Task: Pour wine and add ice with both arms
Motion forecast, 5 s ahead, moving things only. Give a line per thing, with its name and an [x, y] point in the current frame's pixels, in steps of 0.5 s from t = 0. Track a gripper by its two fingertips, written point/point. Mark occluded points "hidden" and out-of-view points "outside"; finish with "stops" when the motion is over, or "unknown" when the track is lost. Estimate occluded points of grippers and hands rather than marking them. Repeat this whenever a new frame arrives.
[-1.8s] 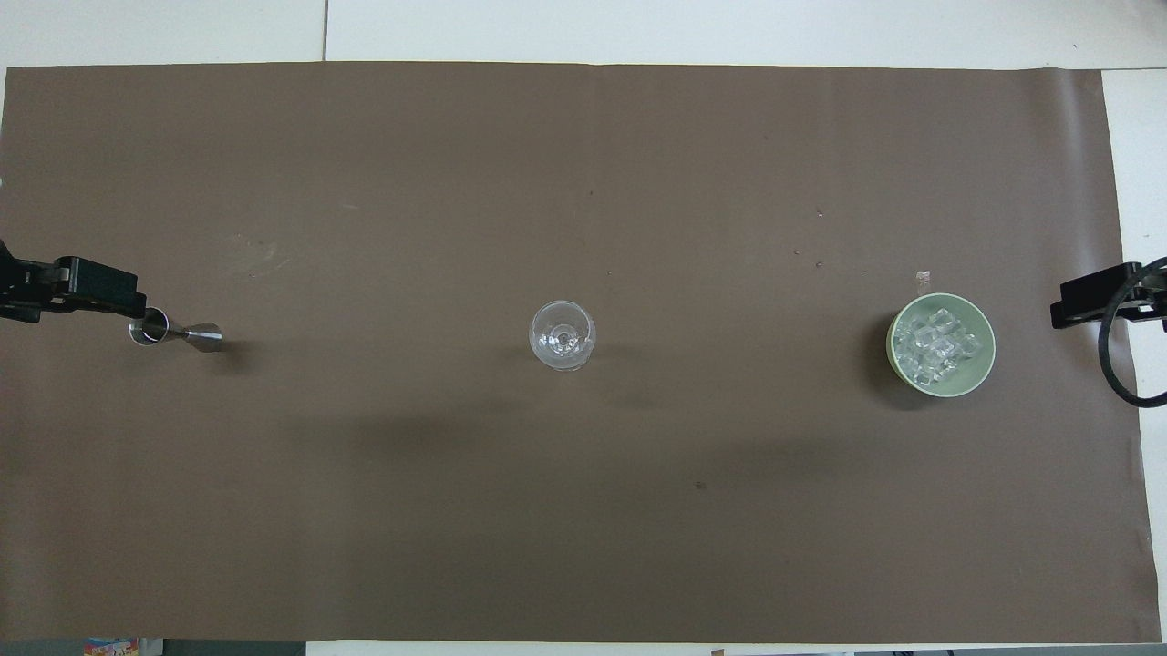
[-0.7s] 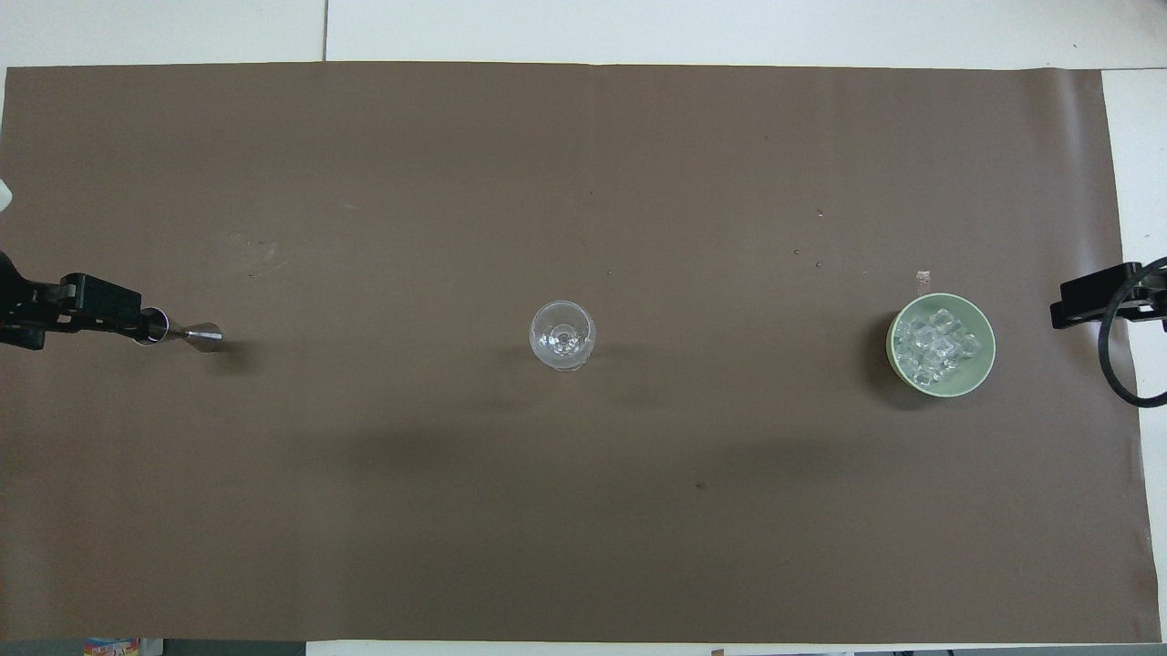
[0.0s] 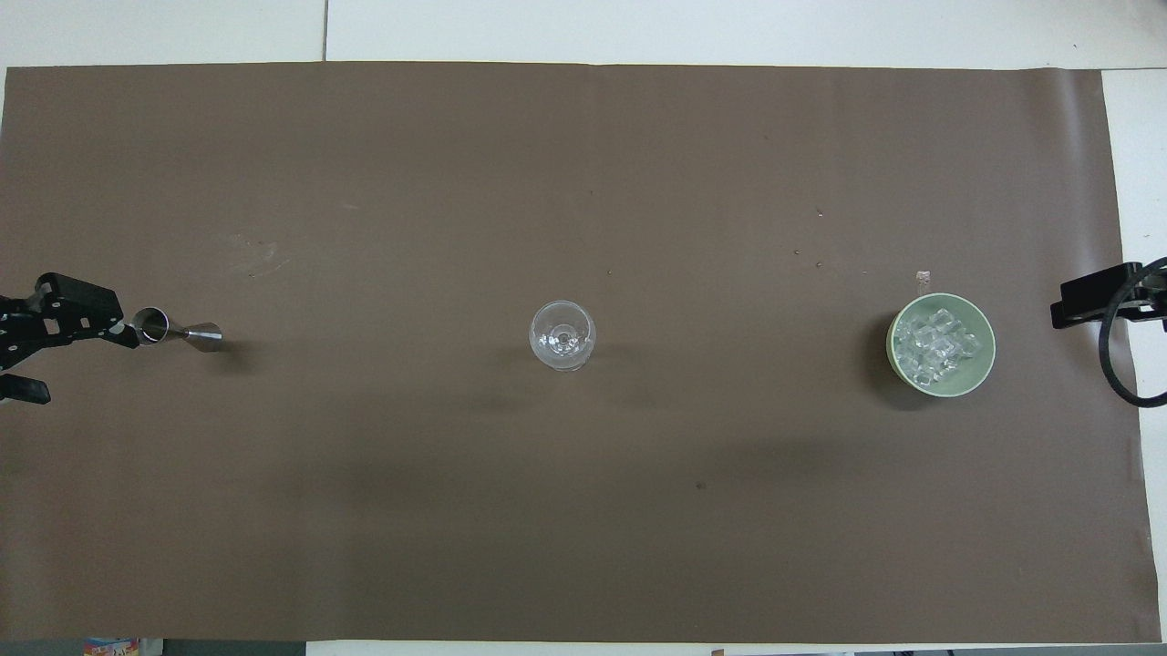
steel jigger: [175, 332] [175, 332] [175, 332] [175, 332] [175, 332] [175, 332] [175, 332] [175, 332] [175, 332] [148, 315] [156, 284]
robot's left gripper: [128, 339]/[44, 391] [131, 303]/[87, 380] [95, 290]/[81, 367] [89, 310]/[98, 376] [125, 330]/[146, 390] [151, 324]/[182, 379] [166, 302]/[201, 356] [162, 303]/[197, 357] [180, 313]/[195, 336] [163, 307]/[172, 319] [169, 274]/[179, 288]

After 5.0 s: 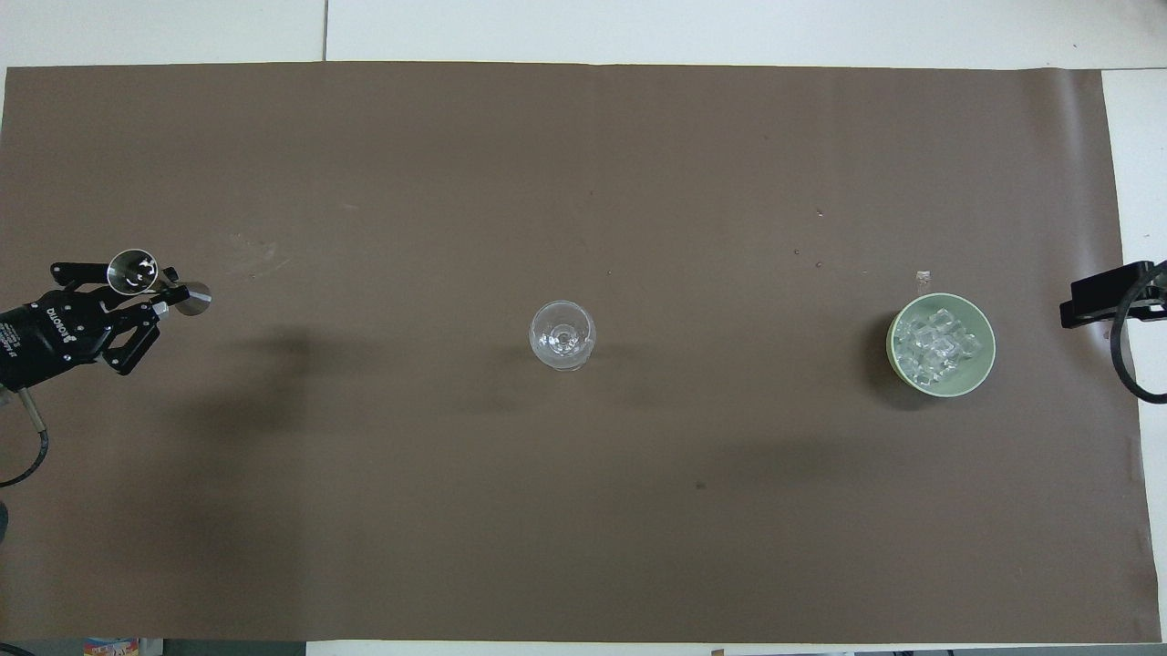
steel jigger: [157, 282] [253, 268] [354, 260] [431, 275] [472, 278] [501, 287] [513, 297] [507, 297] [496, 294] [498, 286] [505, 293]
robot's left gripper: [171, 273]/[181, 287] [248, 256]/[257, 272] [366, 251]/[375, 268] [447, 266]/[456, 283] [476, 256]/[481, 275] [495, 267]/[497, 285] [515, 281]/[512, 298] [506, 279]/[501, 295] [496, 276]/[490, 291] stops

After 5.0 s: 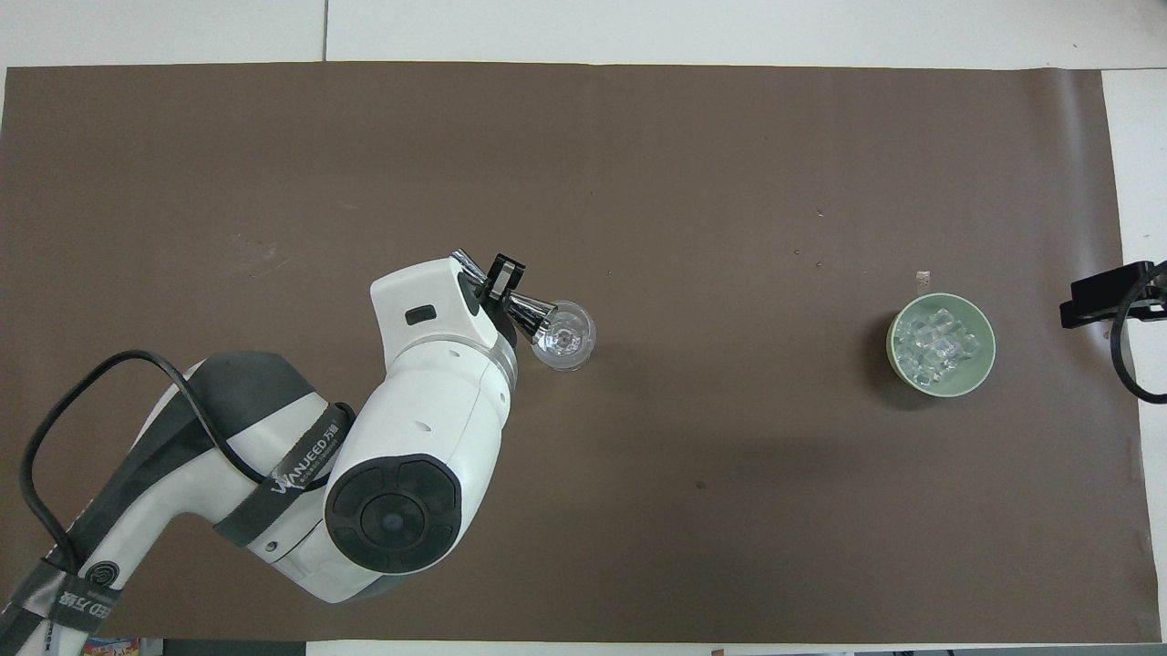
steel jigger: [505, 293] [505, 295] [503, 296] [498, 293] [428, 262] [309, 240] [206, 251] [164, 253] [147, 252] [153, 262] [158, 270]
robot's left gripper: [499, 277]/[491, 293] [504, 280]/[496, 296] [499, 280]/[493, 297] [486, 275]/[486, 294] [426, 240]/[429, 260] [310, 230]/[315, 249] [217, 244]/[223, 260] [169, 247]/[178, 261] [153, 244]/[165, 256] [158, 249]/[169, 259] [164, 259]/[177, 270]
robot's right gripper: outside/[1072, 315] outside/[1072, 315] outside/[1072, 315] outside/[1072, 315] outside/[1071, 315] outside/[1070, 316] outside/[1070, 316] outside/[1069, 314] [1107, 289]/[1021, 314] [1012, 318]/[949, 352] [984, 318]/[935, 349]

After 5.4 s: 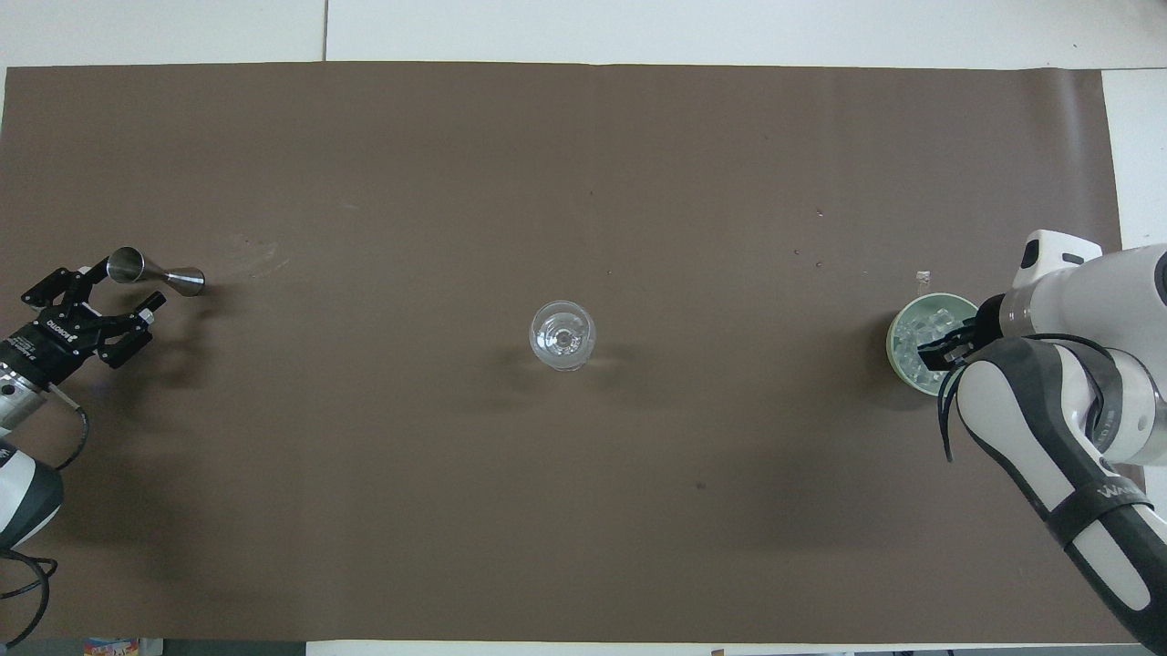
clear ice cube: [926, 354] [926, 354] [926, 354] [926, 353] [932, 340] [924, 316] [828, 278] [658, 299] [547, 324] hidden hidden
robot's left gripper: [112, 262]/[156, 293] [99, 285]/[145, 338] [38, 290]/[45, 365] [81, 220]/[41, 292] [149, 200]/[71, 254] [101, 271]/[2, 305] [96, 327]/outside [104, 342]/[2, 353] [113, 310]/[14, 319] [109, 311]/[8, 318] [104, 291]/[3, 296]
robot's right gripper: [971, 324]/[928, 349] [963, 326]/[930, 346] [953, 334]/[931, 347] [949, 337]/[936, 344] [957, 330]/[944, 337] [949, 304]/[934, 311] [854, 282]/[836, 285] [717, 295]/[697, 297] [578, 332]/[558, 332] [568, 322]/[549, 323] [569, 325]/[550, 325]

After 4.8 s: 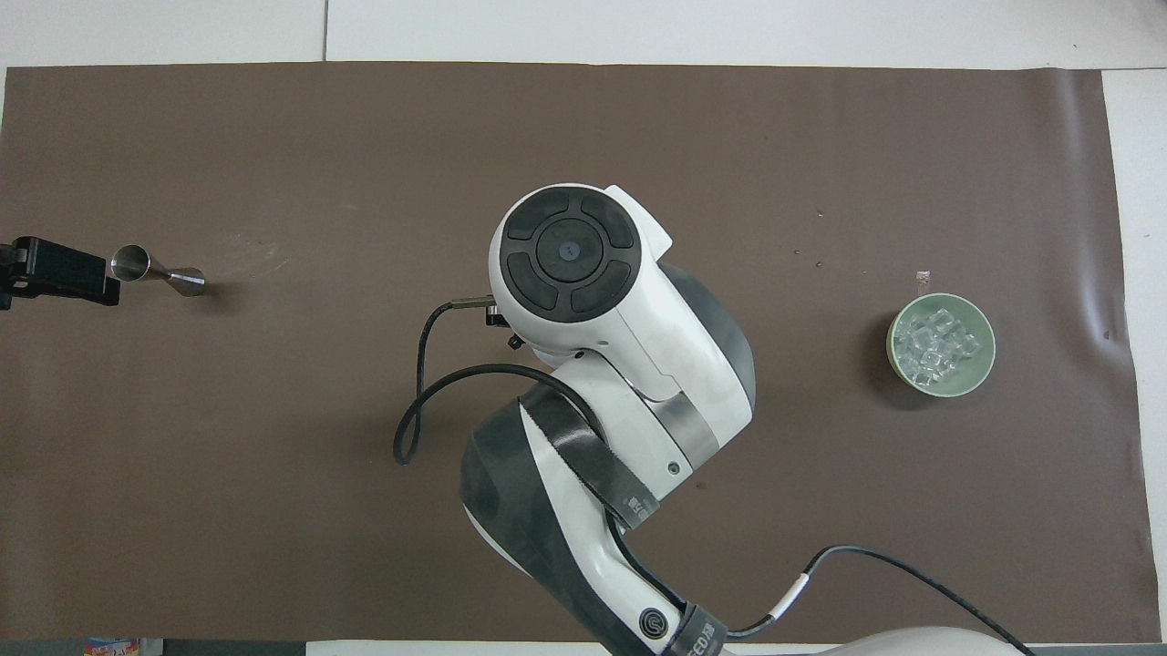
robot's left gripper: [105, 292]/[4, 298] [110, 285]/[11, 290] [117, 283]/[19, 287] [116, 283]/[18, 287] [119, 283]/[21, 288] [120, 285]/[23, 289] [122, 287]/[24, 291] [123, 287]/[25, 291] [163, 289]/[66, 287] [150, 276]/[52, 275] [117, 277]/[19, 281]
robot's right gripper: [569, 324]/[550, 324] [569, 326]/[551, 326] [575, 328]/[548, 329] [582, 328]/[552, 328] [662, 307]/[582, 309] [841, 261]/[742, 264] [1066, 271]/[954, 276] outside/[1056, 280] outside/[1056, 300] [1145, 295]/[1034, 302] [1142, 294]/[1032, 300]

